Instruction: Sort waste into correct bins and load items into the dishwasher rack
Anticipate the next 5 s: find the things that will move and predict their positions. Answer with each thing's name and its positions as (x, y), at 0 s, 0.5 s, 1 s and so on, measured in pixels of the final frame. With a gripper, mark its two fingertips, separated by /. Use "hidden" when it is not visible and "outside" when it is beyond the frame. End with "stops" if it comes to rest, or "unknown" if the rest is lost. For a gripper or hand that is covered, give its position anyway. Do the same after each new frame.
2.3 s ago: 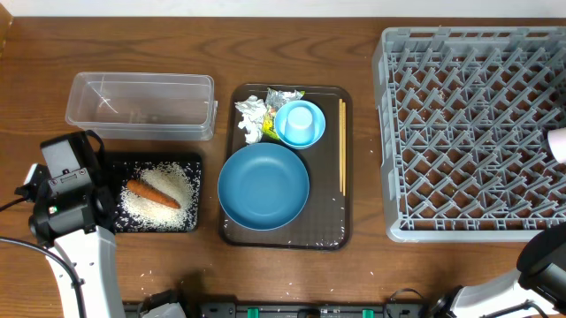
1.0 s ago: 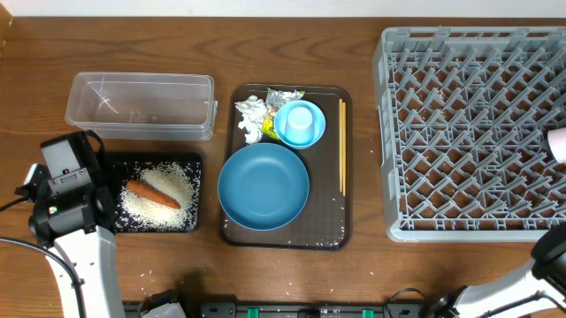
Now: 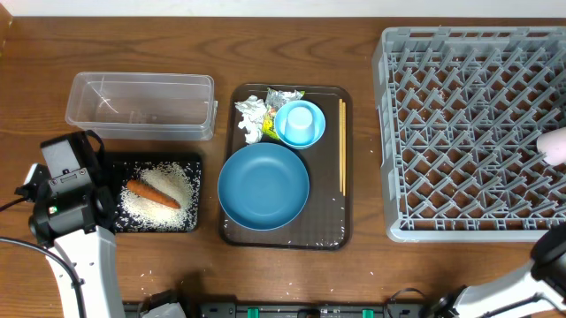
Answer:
light blue cup: (300, 121) (300, 121) (300, 121) (300, 121) (365, 108) (441, 92) (516, 76) (518, 93) (508, 114) stops
right gripper: outside (497, 66)/(492, 46) (398, 95)/(408, 80) (298, 124)/(324, 114) (353, 115)/(375, 102) (432, 99)/(447, 82) (511, 83)/(519, 63) (514, 82)/(512, 62) (505, 83)/(493, 65) (411, 103)/(411, 88) (303, 125)/(319, 115)

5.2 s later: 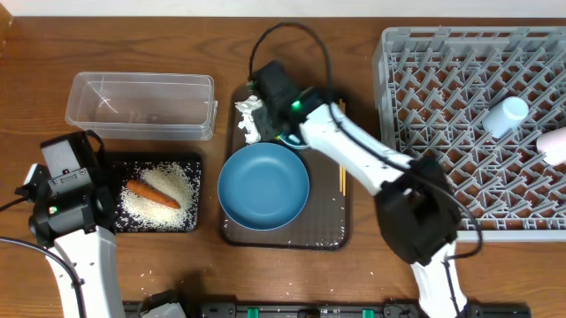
small light blue bowl: (300, 124) hidden hidden (407, 83) (446, 104) (480, 128) (481, 136) (474, 136) (480, 138) (486, 140) (493, 136)
right gripper: (267, 133)/(288, 124) (273, 144)/(287, 134) (277, 141)/(286, 134) (339, 108)/(346, 103) (426, 95)/(432, 90) (469, 113)/(470, 108) (481, 123)/(479, 118) (478, 126)/(477, 122) (484, 129)/(483, 125) (490, 132)/(489, 128) (499, 129)/(498, 125)

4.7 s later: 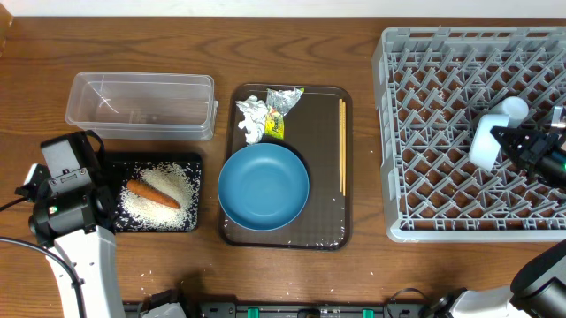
small light blue bowl: (488, 141) (496, 133) (491, 135) (489, 138) (496, 143) (503, 163) (497, 163) stops
right gripper: (493, 133)/(492, 129) (503, 126)/(502, 122) (498, 127)/(497, 123) (495, 130)/(494, 126) (509, 143)/(505, 132) (527, 161)/(511, 128) (452, 155)/(436, 122) (320, 178)/(310, 152) (286, 201)/(287, 178) (251, 224)/(265, 205) (238, 235)/(250, 217)

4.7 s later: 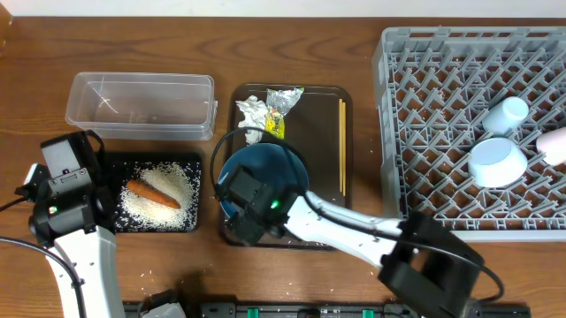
dark blue plate: (264, 186) (265, 187) (268, 178) (313, 120) (435, 49) (458, 33) (457, 41) (471, 63) (486, 92) stops
right gripper: (237, 233)/(256, 216) (239, 233)/(249, 218) (243, 216)/(249, 208) (288, 144)/(292, 136) (423, 48)/(422, 42) (461, 29)/(460, 24) (467, 31)/(466, 25) (502, 36)/(500, 23) (559, 39)/(555, 7) (524, 65)/(520, 29) (421, 100)/(431, 76)

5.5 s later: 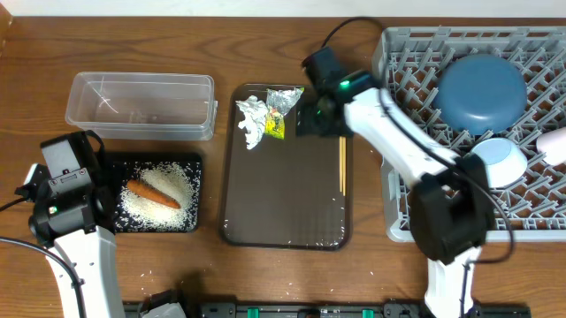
wooden chopstick: (341, 146) (341, 146) (341, 146) (341, 146) (341, 146) (341, 146) (339, 146) (333, 146) (346, 130) (409, 66) (394, 89)
right gripper: (303, 131)/(343, 131) (311, 135)/(350, 137) (313, 134)/(352, 136) (312, 135)/(351, 137) (312, 135)/(351, 137) (312, 135)/(350, 137) (316, 136)/(346, 138) (329, 137)/(337, 137) (343, 122)/(351, 122) (405, 66)/(412, 67) (386, 86)/(396, 86)

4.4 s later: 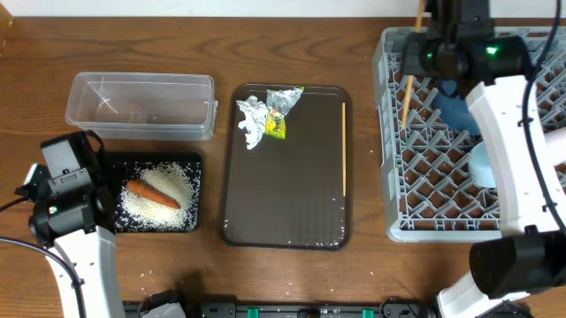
wooden chopstick: (412, 60) (394, 89) hidden hidden hidden hidden hidden hidden hidden hidden hidden
wooden chopstick: (344, 149) (344, 149) (344, 149) (344, 149) (337, 150) (353, 121) (394, 73) (405, 93) (401, 112) (400, 118) (400, 118)
right gripper: (409, 62)/(416, 63) (392, 82)/(400, 82) (362, 102)/(382, 102) (332, 122)/(364, 122) (319, 134)/(343, 134) (349, 108)/(356, 109) (391, 65)/(398, 66) (400, 72)/(416, 73) (373, 78)/(407, 80) (329, 85)/(366, 87) (288, 104)/(323, 103)

